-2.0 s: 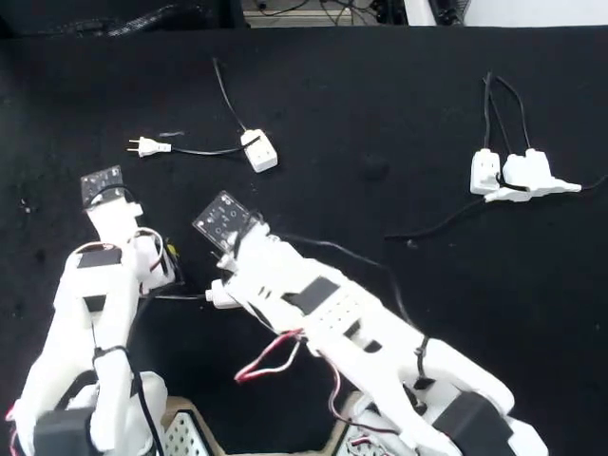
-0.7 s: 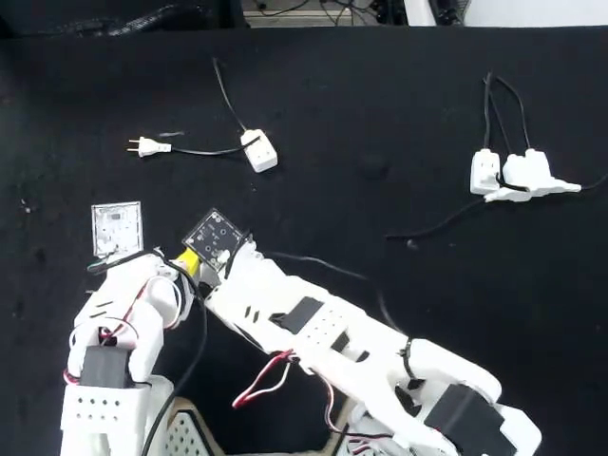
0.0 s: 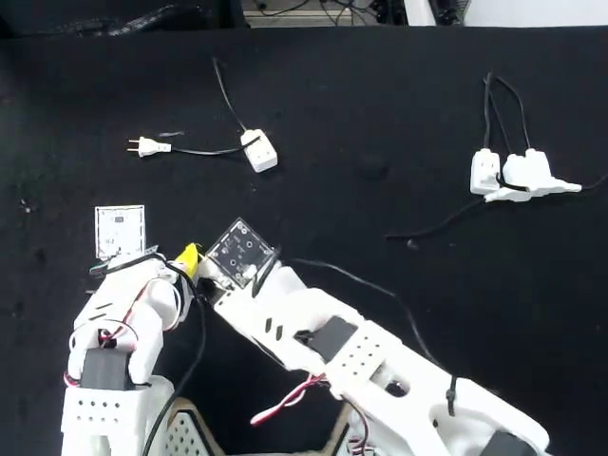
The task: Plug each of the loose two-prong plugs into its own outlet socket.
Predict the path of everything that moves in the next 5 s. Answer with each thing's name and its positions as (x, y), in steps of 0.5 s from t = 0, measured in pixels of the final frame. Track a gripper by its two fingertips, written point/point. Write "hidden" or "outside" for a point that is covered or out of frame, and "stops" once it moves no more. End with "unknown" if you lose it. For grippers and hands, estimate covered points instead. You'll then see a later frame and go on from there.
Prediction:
white two-prong plug with black cord: (208, 269) (208, 269) (209, 269) (209, 268) (208, 266) (199, 256) (243, 240) (261, 249) (290, 257) (308, 260) (310, 255)
left gripper: (195, 244)/(193, 284) (194, 242)/(193, 284) (194, 243)/(193, 284) (194, 243)/(193, 284) (194, 247)/(193, 285) (194, 269)/(197, 293) (192, 258)/(194, 296) (189, 258)/(193, 298) (199, 264)/(198, 299) (207, 275)/(203, 302) (219, 294)/(214, 308)
right gripper: (203, 279)/(215, 262) (203, 278)/(215, 261) (204, 278)/(215, 261) (205, 278)/(216, 260) (204, 276)/(215, 258) (199, 267)/(209, 252) (241, 250)/(255, 238) (259, 260)/(271, 247) (286, 265)/(299, 254) (303, 266)/(317, 257) (305, 262)/(318, 253)

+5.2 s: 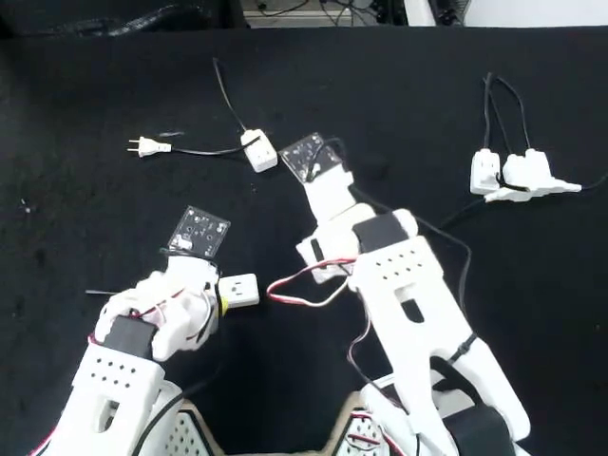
white outlet socket with black cord: (232, 292) (232, 292) (232, 292) (232, 292) (232, 292) (232, 292) (233, 290) (237, 299) stops
white two-prong plug with black cord: (308, 253) (307, 256) (308, 256) (312, 252) (317, 248) (321, 244) stops
left gripper: (225, 302)/(219, 311) (219, 279)/(213, 305) (212, 276)/(209, 304) (219, 277)/(215, 304) (226, 279)/(221, 303) (234, 280)/(227, 303) (222, 273)/(218, 303) (213, 260)/(212, 295) (215, 265)/(215, 299) (222, 284)/(221, 311) (229, 286)/(226, 313)
right gripper: (303, 259)/(316, 250) (302, 262)/(315, 253) (303, 263)/(316, 254) (307, 260)/(321, 251) (311, 257)/(326, 249) (315, 254)/(331, 246) stops

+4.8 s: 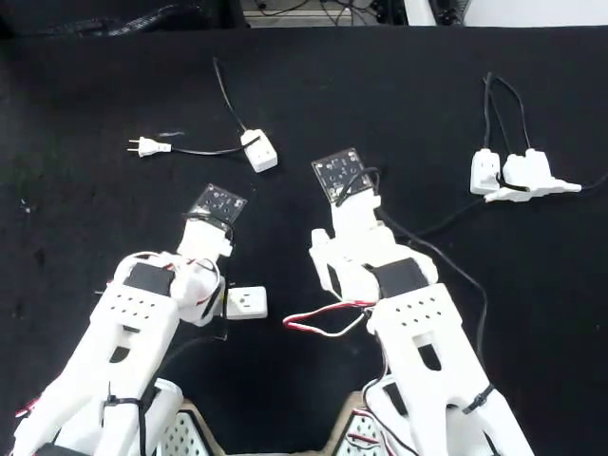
white outlet socket with black cord: (239, 303) (240, 296) (243, 321) (241, 307) (238, 293) (235, 273) (233, 264) (233, 264) (233, 264) (231, 258) (230, 251)
white two-prong plug with black cord: (321, 241) (321, 241) (321, 241) (334, 238) (346, 235) (356, 233) stops
left gripper: (225, 293)/(223, 316) (235, 276)/(229, 308) (197, 247)/(199, 278) (208, 266)/(208, 289) (220, 285)/(216, 299) (226, 289)/(219, 298) (209, 254)/(205, 279) (174, 231)/(183, 275) (227, 274)/(221, 294) (234, 261)/(226, 282) (230, 234)/(222, 263)
right gripper: (314, 251)/(331, 243) (314, 251)/(331, 243) (314, 251)/(331, 243) (327, 247)/(343, 241) (339, 243)/(356, 238) (349, 240)/(366, 237) stops

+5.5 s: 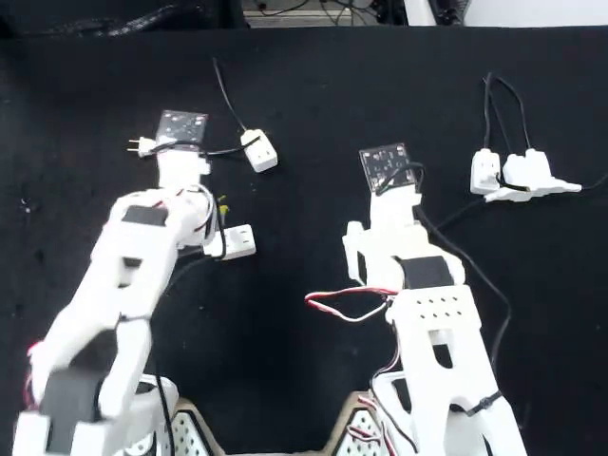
white outlet socket with black cord: (228, 243) (231, 253) (233, 275) (233, 279) (235, 286) stops
white two-prong plug with black cord: (356, 233) (355, 232) (354, 232) (354, 232) (354, 232) (344, 236) (298, 251) (271, 250) (259, 264) (255, 268) (249, 272)
left gripper: (225, 206)/(219, 244) (247, 222)/(239, 258) (251, 242)/(242, 271) (204, 241)/(206, 274) (206, 269)/(207, 301) (203, 279)/(205, 310) (170, 278)/(175, 306) (166, 279)/(172, 307) stops
right gripper: (349, 240)/(366, 237) (347, 240)/(364, 236) (347, 239)/(364, 236) (347, 239)/(364, 236) (347, 239)/(364, 236) (337, 244)/(354, 239) (293, 260)/(308, 250) (265, 257)/(279, 248) (253, 269)/(267, 259) (249, 272)/(263, 263) (243, 276)/(257, 267)

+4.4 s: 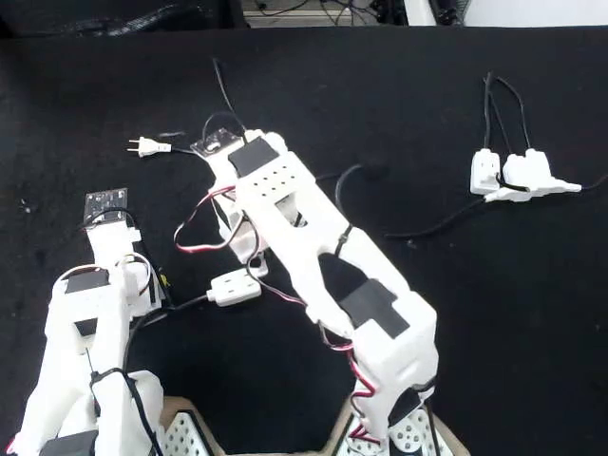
white two-prong plug with black cord: (257, 267) (249, 272) (249, 274) (247, 272) (246, 270) (244, 271) stops
right gripper: (251, 272)/(264, 262) (243, 276)/(257, 266) (243, 278)/(257, 268) (241, 276)/(255, 266) (240, 274)/(254, 264) (239, 275)/(252, 266) (236, 278)/(250, 269) stops

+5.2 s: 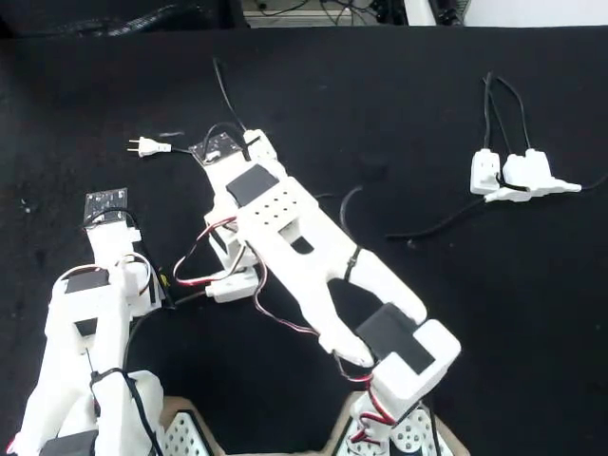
white two-prong plug with black cord: (241, 273) (243, 275) (244, 275) (243, 274) (242, 273) (243, 270) (244, 267) (252, 268) (286, 273) (298, 271) (298, 265)
right gripper: (236, 277)/(249, 268) (238, 279)/(251, 269) (238, 279)/(251, 269) (237, 278)/(251, 268) (237, 277)/(250, 267) (238, 274)/(251, 265) (238, 272)/(252, 262) (246, 273)/(260, 263) (280, 278)/(294, 268) (292, 277)/(305, 268) (295, 273)/(308, 261)

